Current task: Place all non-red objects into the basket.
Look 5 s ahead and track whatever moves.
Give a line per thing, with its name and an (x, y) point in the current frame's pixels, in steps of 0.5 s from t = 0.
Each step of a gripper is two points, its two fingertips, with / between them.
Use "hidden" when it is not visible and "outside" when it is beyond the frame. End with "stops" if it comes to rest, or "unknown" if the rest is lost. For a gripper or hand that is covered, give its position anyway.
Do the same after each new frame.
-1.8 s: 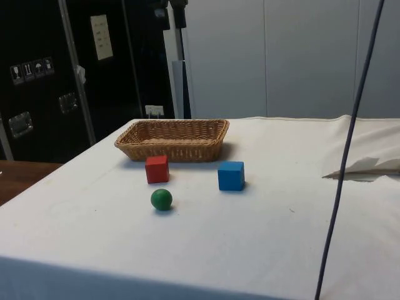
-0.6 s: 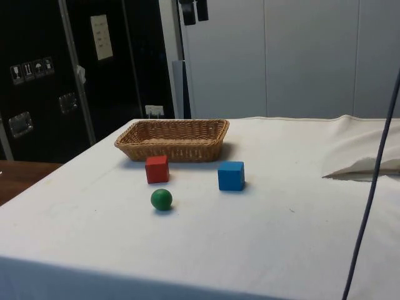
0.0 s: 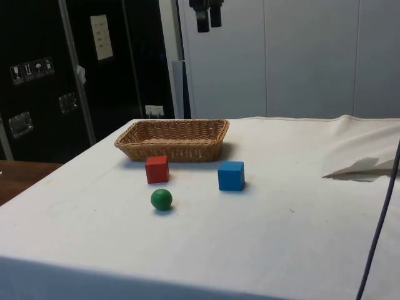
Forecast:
black robot gripper: (203, 31)/(216, 26) (208, 51)/(222, 44) (213, 71)/(227, 63) (217, 91)/(230, 82) (218, 112)/(231, 101) (219, 131)/(230, 117) (220, 144)/(230, 130) (223, 153)/(232, 139) (224, 162)/(233, 147) (225, 174)/(233, 158) (226, 183)/(234, 167)

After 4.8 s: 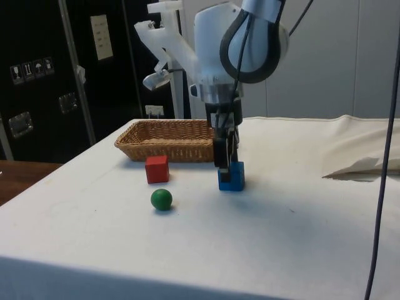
blue cube: (231, 176) (231, 176) (229, 167) (227, 158) (224, 144) (218, 131) (204, 127) (192, 126) (191, 121) (195, 119) (197, 119)
black robot gripper: (226, 181)/(234, 164) (226, 186)/(233, 171) (225, 177)/(231, 163) (223, 168)/(230, 155) (220, 153)/(227, 140) (215, 140)/(222, 127) (201, 135)/(209, 123) (188, 134)/(197, 122) (187, 129)/(196, 118) (191, 127)/(199, 116) (193, 127)/(202, 116)

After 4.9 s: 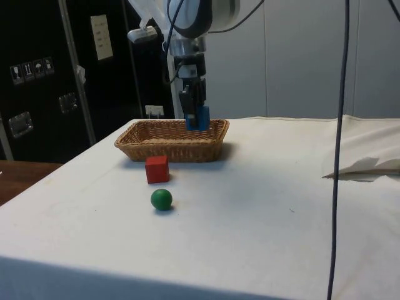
blue cube: (198, 118) (196, 124) (198, 133) (198, 135) (198, 138) stops
black robot gripper: (193, 126)/(202, 115) (192, 132)/(201, 121) (193, 141)/(202, 130) (190, 134)/(200, 123) (188, 127)/(198, 116) (185, 122)/(196, 110) (180, 121)/(193, 110) (176, 121)/(189, 111) (172, 122)/(186, 112) (167, 127)/(182, 117) (161, 132)/(177, 122)

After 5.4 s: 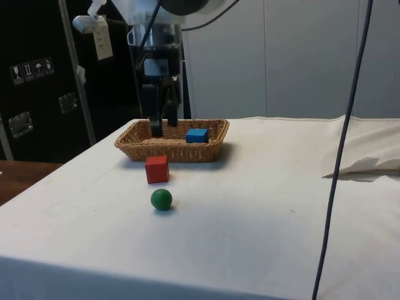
black robot gripper: (157, 136)/(173, 126) (151, 144)/(168, 133) (146, 152)/(163, 139) (141, 160)/(160, 147) (142, 175)/(160, 160) (141, 191)/(160, 174) (143, 194)/(161, 177) (147, 194)/(163, 178) (149, 199)/(165, 183) (150, 205)/(166, 188) (152, 209)/(165, 193)

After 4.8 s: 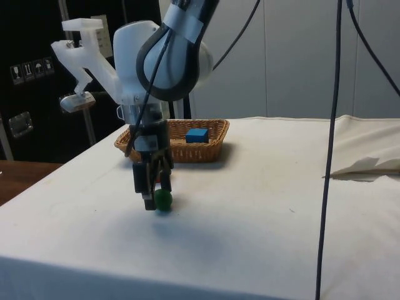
green ball: (161, 199) (161, 200) (160, 186) (157, 164) (154, 151) (153, 143) (153, 137) (154, 135) (155, 128) (154, 124) (152, 122)
black robot gripper: (151, 209)/(166, 191) (154, 209)/(165, 195) (153, 195)/(163, 183) (150, 174)/(161, 162) (147, 160)/(159, 148) (146, 150)/(157, 140) (146, 145)/(157, 134) (147, 142)/(158, 132) (149, 135)/(160, 125) (147, 131)/(158, 121) (145, 129)/(156, 119)

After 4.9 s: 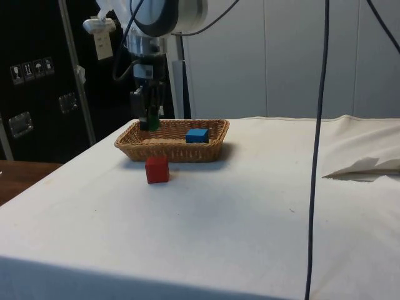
green ball: (151, 123) (155, 121) (160, 124) (162, 130) (163, 136) (164, 141) (162, 146) stops
black robot gripper: (144, 129)/(156, 120) (149, 127)/(160, 118) (154, 130)/(164, 121) (156, 136)/(167, 126) (157, 139)/(169, 128) (157, 141)/(171, 130) (155, 133)/(170, 121) (154, 125)/(169, 114) (153, 120)/(168, 109) (153, 117)/(168, 107) (154, 114)/(169, 104)

